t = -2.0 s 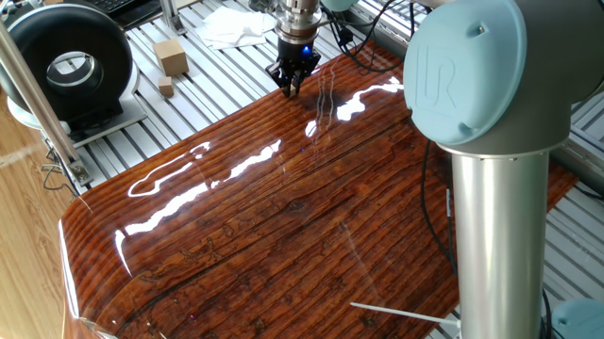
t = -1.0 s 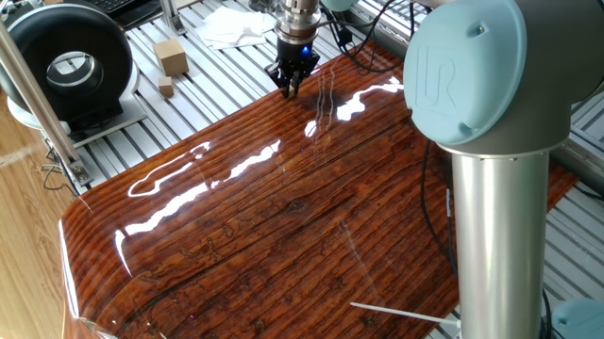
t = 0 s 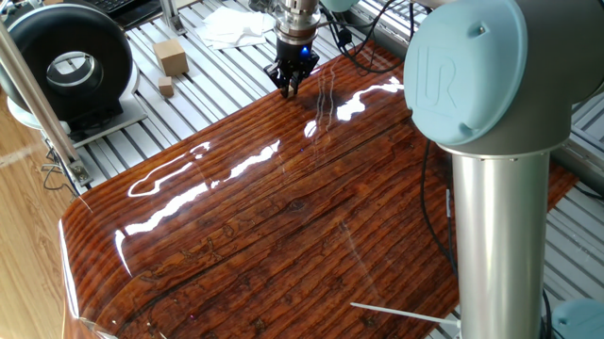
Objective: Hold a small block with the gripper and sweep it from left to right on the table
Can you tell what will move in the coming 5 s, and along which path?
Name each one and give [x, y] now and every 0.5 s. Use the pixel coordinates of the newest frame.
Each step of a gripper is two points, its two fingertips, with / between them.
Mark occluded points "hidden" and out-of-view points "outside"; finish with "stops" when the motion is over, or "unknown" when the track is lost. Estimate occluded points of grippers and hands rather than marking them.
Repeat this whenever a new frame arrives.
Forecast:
small wooden block: [290, 92] [290, 92] [289, 92] [289, 92] [288, 93] [287, 93] [287, 93] [287, 93] [285, 94] [280, 95] [276, 95]
gripper: [288, 94]/[289, 94] [288, 94]/[288, 94] [287, 94]/[288, 94] [287, 95]/[287, 95] [286, 96]/[286, 95] [284, 96]/[285, 96] [284, 96]/[284, 96] [282, 97]/[283, 97] [281, 97]/[282, 97] [278, 98]/[278, 98] [275, 98]/[275, 98]

